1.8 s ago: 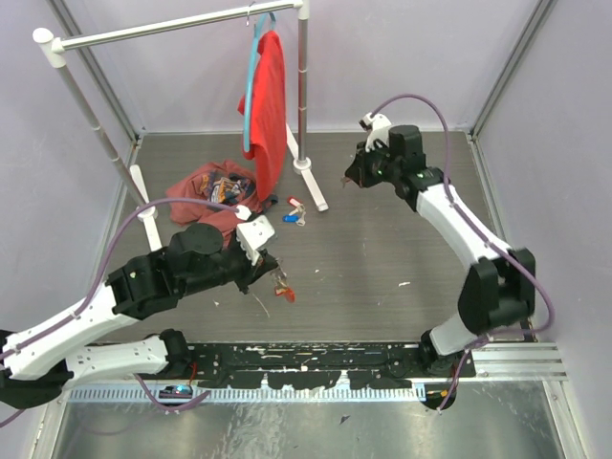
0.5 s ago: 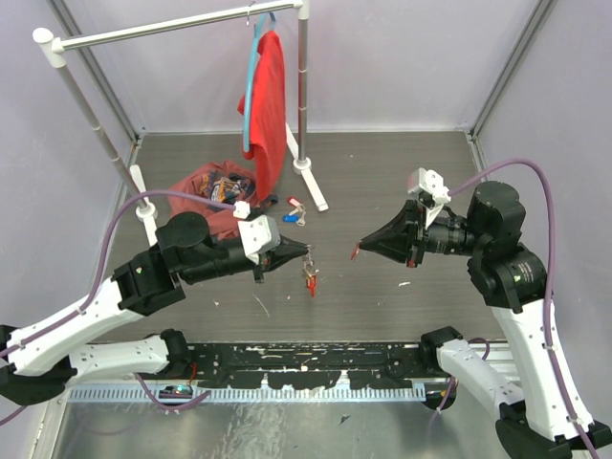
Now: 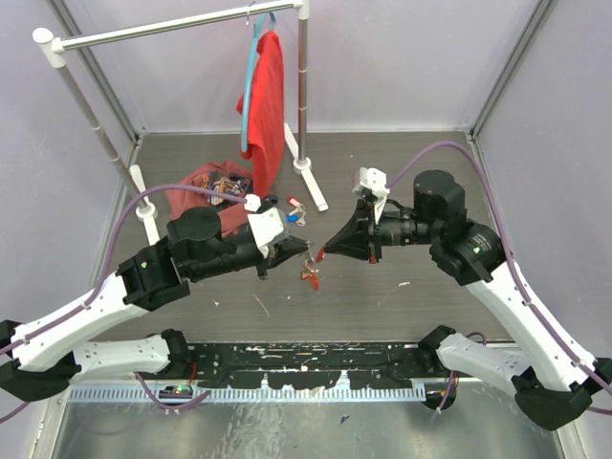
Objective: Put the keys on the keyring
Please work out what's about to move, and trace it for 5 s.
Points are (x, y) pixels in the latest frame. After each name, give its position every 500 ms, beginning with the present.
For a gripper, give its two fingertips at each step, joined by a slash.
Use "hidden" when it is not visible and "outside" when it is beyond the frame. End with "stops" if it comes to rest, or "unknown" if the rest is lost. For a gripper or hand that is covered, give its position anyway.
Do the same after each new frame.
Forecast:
key with red tag: (320, 253) (315, 255) (312, 255) (310, 255) (308, 253) stops
robot's right gripper: (326, 246)/(326, 246) (319, 248)/(319, 248) (315, 246)/(315, 246) (315, 248)/(315, 248) (311, 243)/(311, 243) (309, 242)/(309, 242) (308, 239)/(308, 239) (308, 238)/(308, 238) (307, 240)/(307, 240) (307, 241)/(307, 238) (313, 243)/(315, 234)

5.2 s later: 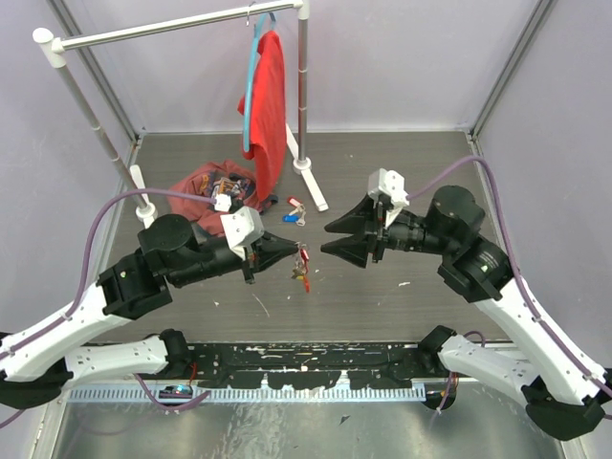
metal keyring holder with red handle: (302, 271) (313, 281) (311, 281) (309, 281) (310, 280) (316, 276) (320, 274) (310, 298) stops
key with red tag: (304, 254) (314, 264) (315, 264) (315, 265) (315, 263) (319, 264) (326, 269) (321, 281) (322, 284) (319, 284) (316, 285)
robot's left gripper: (298, 246)/(298, 246) (307, 256)/(307, 256) (309, 254)/(309, 254) (309, 253)/(309, 253) (309, 252)/(309, 252) (302, 244)/(305, 256) (294, 240)/(301, 258) (298, 246)/(303, 261) (312, 264)/(314, 276) (315, 267)/(316, 275) (315, 269)/(316, 275)
robot's right gripper: (321, 246)/(325, 228) (316, 249)/(316, 226) (317, 254)/(315, 236) (314, 255)/(312, 241) (312, 251)/(312, 250) (317, 248)/(317, 248) (322, 252)/(322, 252) (323, 269)/(323, 269) (321, 273)/(321, 273) stops

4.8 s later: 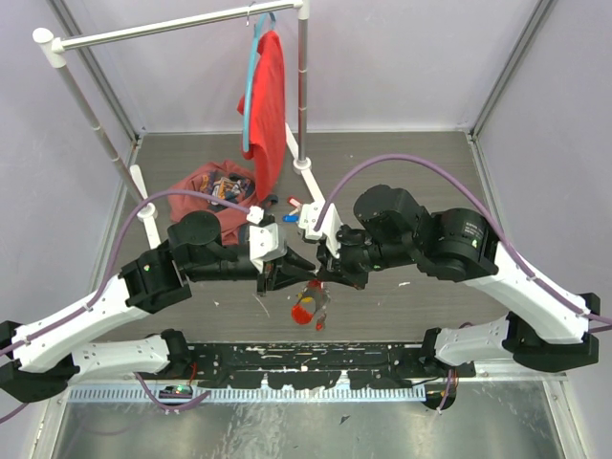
metal keyring holder with red handle: (310, 302) (313, 296) (313, 292) (312, 286) (310, 281) (309, 279) stops
key with red tag: (315, 285) (319, 285) (318, 281) (316, 271) (313, 264) stops
robot's left gripper: (315, 269)/(316, 275) (315, 272)/(316, 274) (315, 272)/(315, 272) (313, 262)/(313, 262) (307, 254)/(307, 254) (307, 252)/(307, 252) stops
robot's right gripper: (319, 276)/(319, 276) (318, 275)/(318, 275) (316, 275)/(318, 266) (322, 260)/(329, 250) (317, 249)/(323, 244) (313, 249)/(319, 245) (313, 248)/(317, 246) (313, 250)/(314, 249) (314, 249)/(314, 249) (316, 251)/(316, 251) (312, 254)/(314, 253)

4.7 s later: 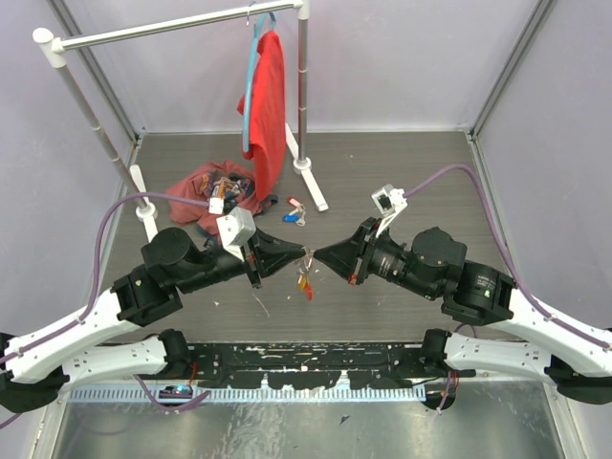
metal keyring holder with red handle: (306, 275) (305, 277) (307, 282) (308, 291) (304, 297) (304, 300) (313, 299) (321, 306) (328, 313) (328, 312) (326, 308)
key with red tag: (310, 261) (310, 263) (313, 270) (314, 277) (310, 281) (310, 284) (317, 285) (323, 293) (328, 300) stops
robot's left gripper: (304, 248)/(304, 248) (304, 248)/(304, 248) (306, 255)/(306, 255) (311, 264)/(311, 264) (311, 267)/(311, 267) (311, 268)/(311, 268) (306, 262)/(307, 275) (313, 269)/(314, 282) (317, 275)/(318, 287) (321, 279)/(321, 289) (322, 286)/(322, 286)
robot's right gripper: (316, 252)/(316, 252) (315, 254)/(320, 250) (333, 258)/(340, 243) (319, 276)/(322, 260) (309, 278)/(311, 264) (309, 272)/(309, 270) (315, 273)/(315, 271) (323, 286)/(324, 285) stops

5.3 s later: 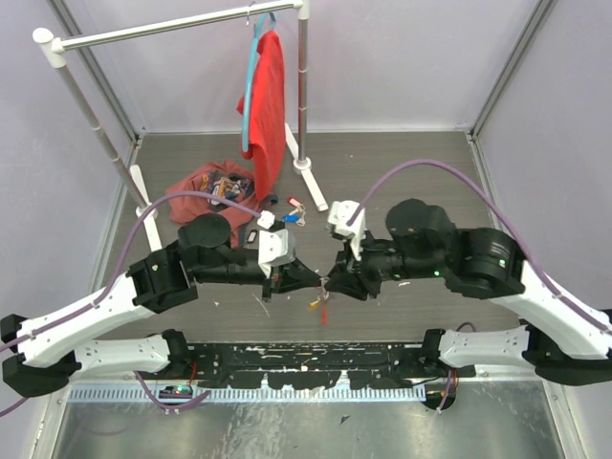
metal keyring holder with red handle: (324, 301) (319, 301) (321, 289) (318, 283) (320, 282) (318, 283) (318, 285) (316, 286) (317, 287) (314, 291) (315, 296)
key with red tag: (325, 292) (326, 283) (325, 276) (322, 269) (322, 266) (322, 266) (322, 270) (322, 272) (321, 274) (318, 279) (318, 291)
robot's left gripper: (321, 281)/(321, 281) (318, 276)/(318, 276) (315, 263)/(315, 263) (315, 261)/(315, 261) (315, 261)/(315, 261) (315, 261)/(315, 261) (314, 262)/(314, 262) (314, 262)/(314, 262) (315, 263)/(315, 263) (313, 268)/(313, 268) (316, 274)/(316, 274)
robot's right gripper: (326, 286)/(329, 276) (338, 273)/(342, 262) (325, 262)/(332, 254) (324, 259)/(329, 254) (325, 256)/(325, 256) (327, 254)/(327, 254) (328, 257)/(328, 257) (329, 260)/(329, 260) (327, 263)/(330, 261) (328, 261)/(336, 251) (320, 279)/(325, 263)

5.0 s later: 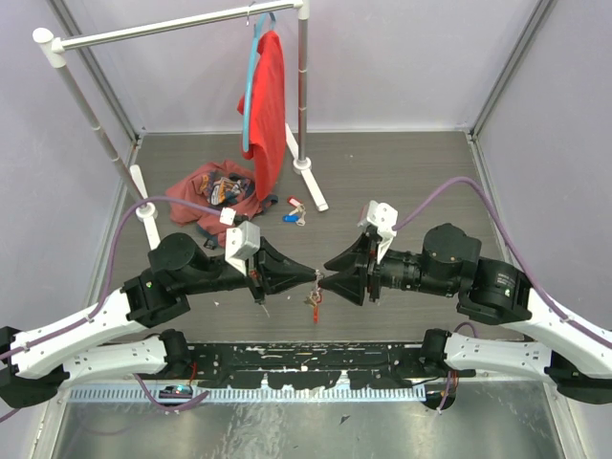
metal keyring holder with red handle: (316, 296) (318, 299) (318, 301) (316, 302) (316, 300) (324, 306) (320, 306) (321, 308) (323, 307) (323, 299) (321, 285)
key with red tag: (318, 292) (324, 291) (325, 291) (325, 292) (331, 287) (341, 295) (341, 297) (340, 298) (332, 297) (326, 289) (325, 273)
robot's left gripper: (316, 274)/(316, 274) (316, 273)/(316, 273) (318, 276)/(318, 276) (318, 276)/(318, 276) (308, 264)/(310, 276) (315, 269)/(318, 287) (322, 276)/(323, 290) (324, 280)/(325, 289) (326, 288)/(326, 288) (320, 274)/(320, 274) (318, 262)/(318, 262)
robot's right gripper: (319, 281)/(324, 265) (321, 281)/(324, 272) (319, 281)/(322, 271) (319, 278)/(319, 276) (322, 276)/(322, 274) (329, 287)/(330, 284) (329, 289)/(330, 287) (328, 290)/(328, 288) (329, 291)/(330, 289) (334, 275)/(341, 263) (333, 251)/(340, 247)

